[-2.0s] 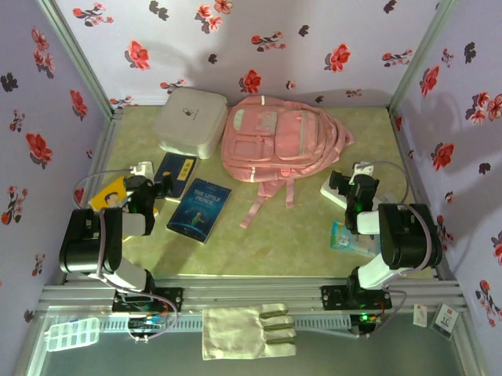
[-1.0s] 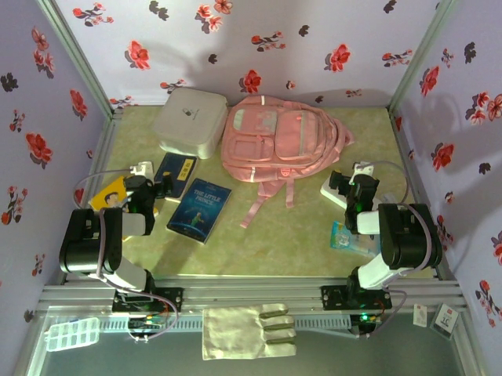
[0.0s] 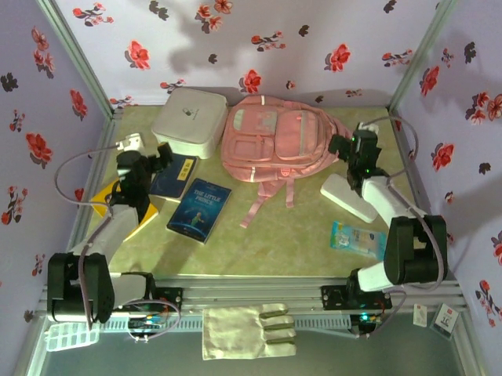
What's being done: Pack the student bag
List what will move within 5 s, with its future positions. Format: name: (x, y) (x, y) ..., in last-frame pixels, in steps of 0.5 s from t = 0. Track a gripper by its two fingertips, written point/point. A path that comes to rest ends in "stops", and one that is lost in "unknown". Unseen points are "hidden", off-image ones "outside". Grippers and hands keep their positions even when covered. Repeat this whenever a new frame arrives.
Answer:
pink backpack: (281, 139) (281, 139) (276, 139) (272, 139) (263, 142) (262, 143) (267, 145) (268, 148) (267, 150) stops
white square zippered case: (190, 123) (190, 123) (185, 123) (181, 122) (175, 123) stops
blue Little Prince book: (199, 210) (199, 210) (199, 210) (199, 210) (196, 210) (195, 210) (193, 208) (189, 203) (186, 197) (183, 191) (182, 190)
navy notebook with yellow label: (173, 177) (173, 177) (171, 178) (169, 179) (167, 180) (166, 180) (163, 180) (156, 178) (149, 177) (141, 176) (140, 175)
yellow book: (123, 208) (123, 208) (123, 208) (122, 208) (122, 208) (122, 208) (120, 210) (116, 212) (111, 214) (107, 216) (106, 216)
white pencil case: (351, 198) (351, 198) (351, 198) (351, 198) (351, 198) (351, 198) (351, 199) (353, 202) (355, 205) (357, 208) (357, 209)
robot's left gripper: (134, 151)/(162, 144) (211, 152)/(234, 148) (223, 144)/(246, 139) (205, 147)/(230, 144) (191, 138)/(217, 133) (213, 171)/(236, 160) (224, 172)/(243, 163) (219, 155)/(239, 146) (218, 147)/(240, 140) (227, 136)/(253, 142) (263, 157)/(277, 174)
robot's right gripper: (339, 139)/(366, 148) (327, 150)/(349, 162) (333, 139)/(355, 153) (321, 137)/(337, 147) (299, 157)/(314, 166) (321, 128)/(337, 138) (314, 138)/(322, 144) (306, 170)/(313, 175) (289, 178)/(300, 188) (316, 158)/(330, 172) (324, 158)/(337, 174)

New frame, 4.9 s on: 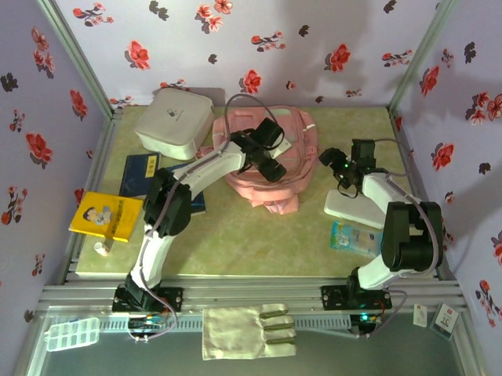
pink backpack: (266, 153) (266, 153) (266, 153) (262, 155) (257, 157) (254, 157) (253, 157) (253, 157) (255, 157) (257, 159) (263, 156)
robot's left gripper: (261, 156)/(277, 172) (270, 159)/(277, 175) (273, 167)/(274, 172) (269, 159)/(269, 160) (254, 146)/(254, 147) (242, 141)/(243, 142) (243, 142)/(244, 143) (243, 143)/(244, 144) (243, 144)/(243, 144) (248, 146)/(249, 147) (265, 147)/(265, 147)
robot's right gripper: (323, 159)/(336, 174) (322, 159)/(334, 174) (322, 161)/(334, 176) (326, 145)/(342, 157) (312, 140)/(322, 148) (310, 148)/(319, 150) (303, 152)/(311, 152) (300, 148)/(305, 147) (301, 150)/(302, 150) (308, 158)/(308, 158) (306, 169)/(307, 168)

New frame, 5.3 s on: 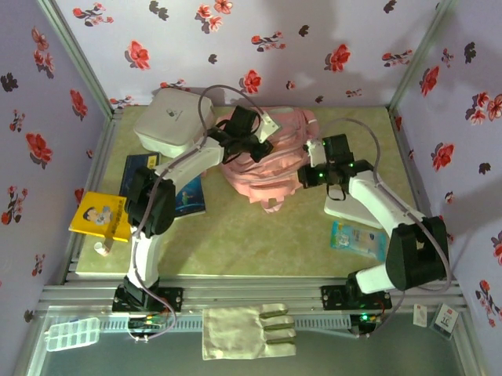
pink backpack: (267, 154) (268, 154) (265, 157) (263, 159) (261, 160) (260, 161) (272, 159) (282, 156) (288, 152) (283, 150) (283, 150)
robot's left gripper: (269, 146)/(270, 147) (272, 148)/(272, 148) (267, 152)/(268, 152) (263, 154)/(264, 154) (263, 157)/(263, 158) (260, 158)/(265, 165) (248, 160)/(262, 163) (261, 175)/(273, 176) (234, 163)/(252, 162) (258, 181)/(276, 183) (268, 180)/(282, 183)
robot's right gripper: (299, 176)/(300, 175) (293, 180)/(295, 180) (308, 163)/(326, 174) (300, 147)/(309, 165) (288, 143)/(297, 164) (280, 152)/(284, 165) (291, 154)/(292, 158) (304, 159)/(305, 164) (295, 154)/(296, 159) (290, 152)/(291, 157) (289, 151)/(290, 156)

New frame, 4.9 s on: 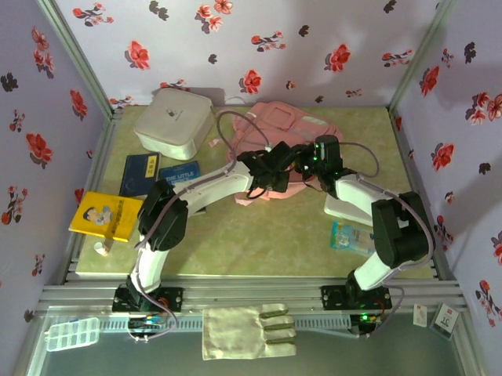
robot's left gripper: (267, 179)/(281, 182) (263, 183)/(274, 186) (263, 183)/(275, 186) (263, 181)/(271, 182) (268, 182)/(270, 183) (255, 182)/(257, 182) (249, 181)/(256, 181) (252, 181)/(255, 181) (244, 178)/(246, 178) (239, 179)/(240, 179) (253, 184)/(254, 184)
robot's right gripper: (289, 151)/(290, 156) (289, 151)/(290, 156) (289, 151)/(290, 156) (289, 150)/(290, 155) (289, 151)/(290, 155) (289, 151)/(290, 156) (289, 151)/(291, 156) (290, 152)/(291, 157) (295, 153)/(297, 158) (296, 157)/(299, 161) (310, 155)/(320, 170)

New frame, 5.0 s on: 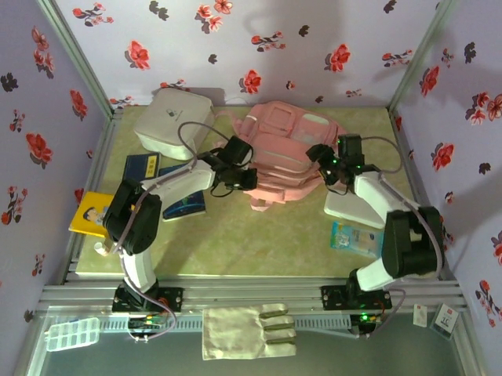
robot's left gripper: (252, 184)/(254, 184) (266, 187)/(267, 187) (259, 188)/(261, 187) (248, 183)/(249, 183) (277, 189)/(278, 189) (279, 192)/(280, 192) (256, 188)/(257, 188) (246, 179)/(247, 179) (241, 166)/(242, 166) (241, 158)/(243, 159) (207, 136)/(224, 138)
robot's right gripper: (309, 155)/(319, 170) (316, 187)/(324, 204) (307, 184)/(309, 188) (308, 178)/(312, 183) (309, 182)/(316, 198) (302, 196)/(305, 203) (309, 199)/(310, 201) (315, 197)/(316, 198) (320, 197)/(321, 198) (319, 194)/(320, 195) (299, 184)/(307, 192)

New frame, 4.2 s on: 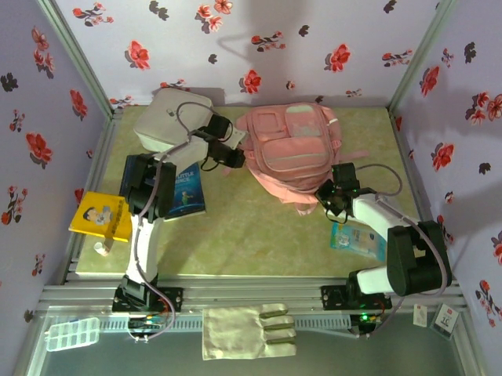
blue Little Prince book: (182, 190) (182, 190) (182, 190) (182, 190) (182, 190) (192, 202) (195, 204) (195, 204) (195, 204) (196, 204) (197, 198)
robot's left gripper: (240, 162)/(241, 162) (229, 151)/(237, 152) (189, 144)/(212, 144) (167, 188)/(194, 181) (179, 200)/(203, 191) (194, 209)/(217, 203) (176, 207)/(198, 193) (169, 219)/(188, 200) (174, 221)/(192, 204) (179, 219)/(194, 203) (185, 207)/(195, 194)
robot's right gripper: (321, 197)/(322, 198) (315, 193)/(316, 194) (302, 177)/(316, 189) (295, 160)/(313, 170) (265, 176)/(282, 183) (260, 169)/(279, 177) (226, 174)/(245, 175) (211, 196)/(223, 193) (213, 199)/(222, 197) stops

